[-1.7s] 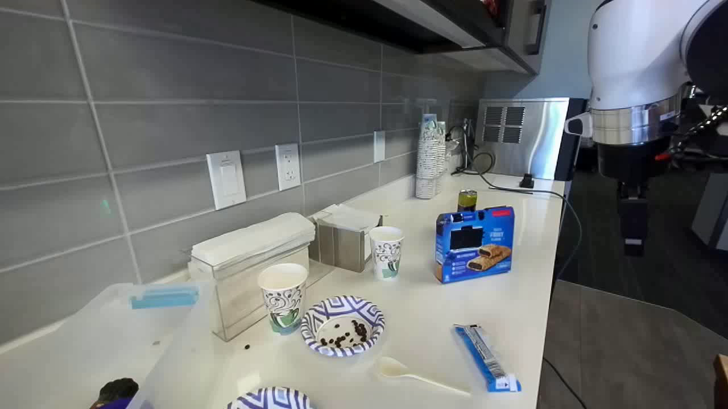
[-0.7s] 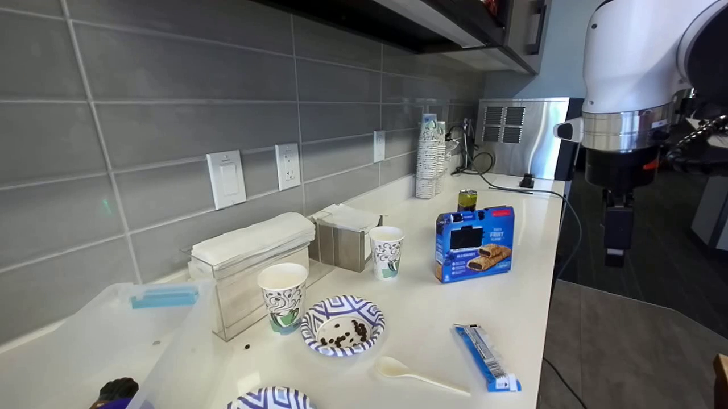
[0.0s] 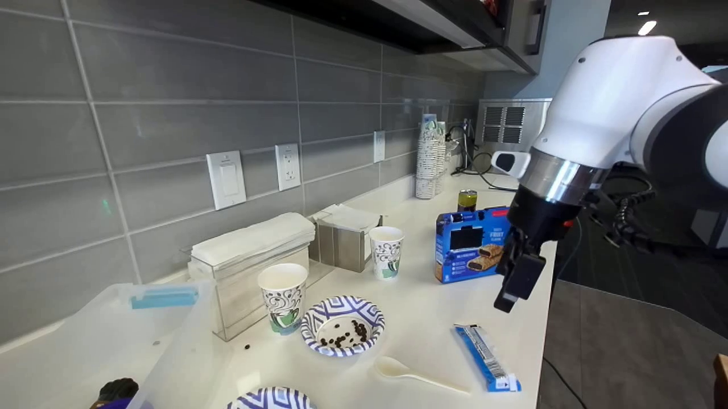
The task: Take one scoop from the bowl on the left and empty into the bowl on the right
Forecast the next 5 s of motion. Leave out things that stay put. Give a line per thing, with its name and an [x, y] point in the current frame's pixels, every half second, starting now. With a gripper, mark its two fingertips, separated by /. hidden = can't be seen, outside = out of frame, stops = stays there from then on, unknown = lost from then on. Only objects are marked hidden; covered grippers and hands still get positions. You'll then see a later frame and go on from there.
white plastic spoon: [416, 376] [416, 376] [416, 376] [416, 376] [416, 376] [416, 376] [416, 375] [416, 377] [408, 374] [396, 367] [370, 367]
gripper: [501, 274]/[502, 307] [464, 328]/[466, 373] [452, 336]/[451, 381] [447, 335]/[444, 380] [436, 344]/[429, 389] [426, 353]/[418, 391] [418, 371]/[415, 383] [410, 379]/[409, 386] [425, 357]/[425, 364] [394, 358]/[394, 367] [379, 359]/[379, 367]

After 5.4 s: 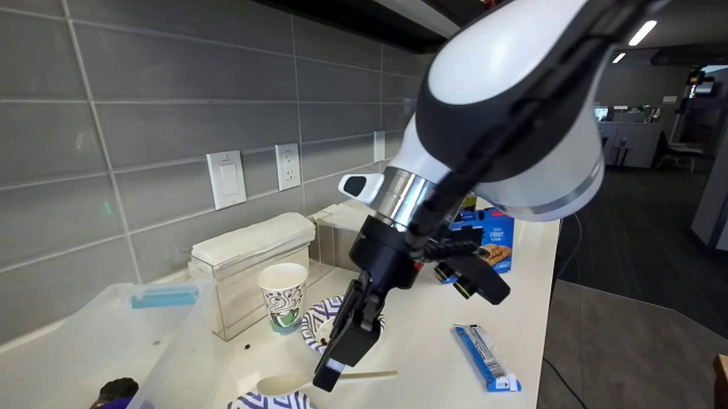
white plastic spoon: [321, 381] [308, 404] hidden hidden hidden hidden hidden hidden hidden [273, 408] [279, 404]
blue patterned paper bowl: [270, 404] [270, 404] [270, 404] [270, 404] [269, 404] [265, 404] [261, 403] [252, 402] [249, 400] [252, 397] [262, 394]
gripper: [325, 376]/[324, 384] outside outside outside outside outside outside outside outside outside outside

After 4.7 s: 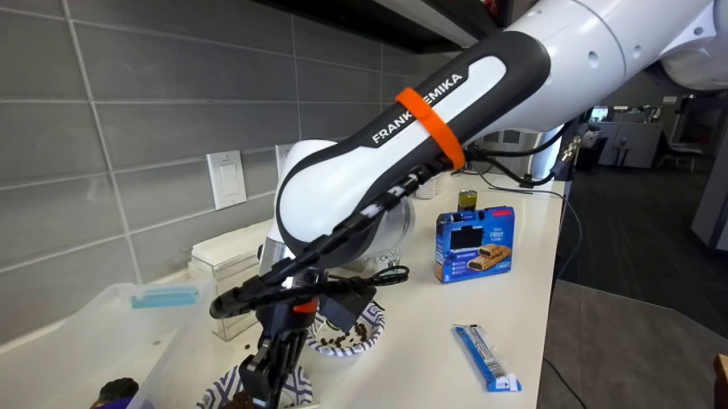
white plastic spoon: [273, 408] [285, 400] [304, 389] [311, 376] [301, 374] [293, 375] [297, 372] [332, 346] [382, 311] [390, 301] [377, 297]
blue patterned paper bowl: [255, 395] [268, 393] [283, 390] stops
scoop of coffee beans: [239, 402] [258, 394] [281, 383] [286, 371] [274, 368] [263, 370] [263, 366] [299, 342] [353, 310] [363, 303] [353, 302]
gripper: outside [280, 407]/outside [311, 383]/[306, 389] [319, 368]/[315, 374] [304, 368]/[300, 375] [294, 372]/[291, 379] [293, 368]/[290, 376] [329, 349]/[326, 356] [388, 300]/[386, 306] [391, 301]/[391, 307] [377, 288]/[378, 294]

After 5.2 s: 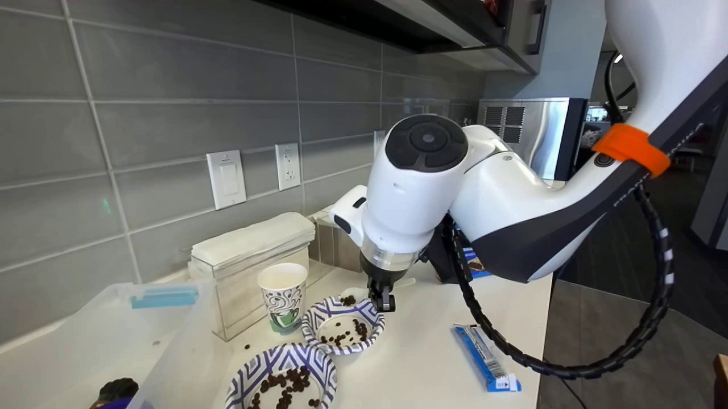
white plastic spoon: [371, 294] [365, 295] [369, 289] [385, 273] [414, 273] [443, 274] [444, 270] [427, 272] [416, 288] [411, 299] [409, 302]
scoop of coffee beans: [348, 301] [336, 315] [330, 337] stops
gripper: [371, 287]/[372, 294] [359, 287]/[361, 294] [361, 274]/[364, 280] [373, 265]/[376, 271] [406, 257]/[407, 263] [444, 269]/[443, 275] [441, 265]/[440, 271] [428, 270]/[425, 274] [417, 284]/[413, 288] [412, 295]/[408, 298] [410, 295]/[400, 303]

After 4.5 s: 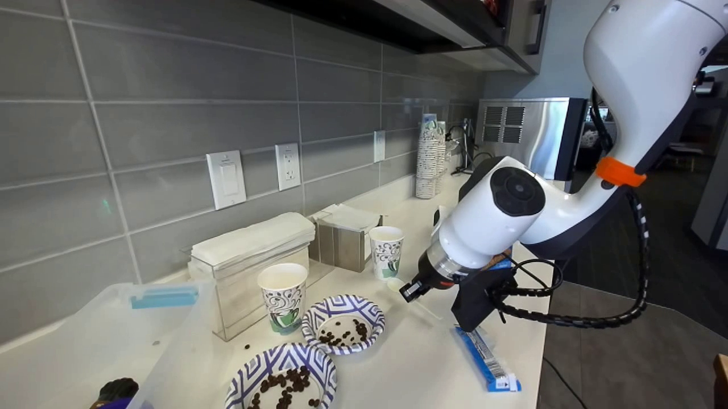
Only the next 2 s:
gripper: [412, 295]/[408, 298] [410, 296]/[401, 304] [455, 290]/[435, 315] [478, 291]/[462, 324] [485, 301]/[471, 331]

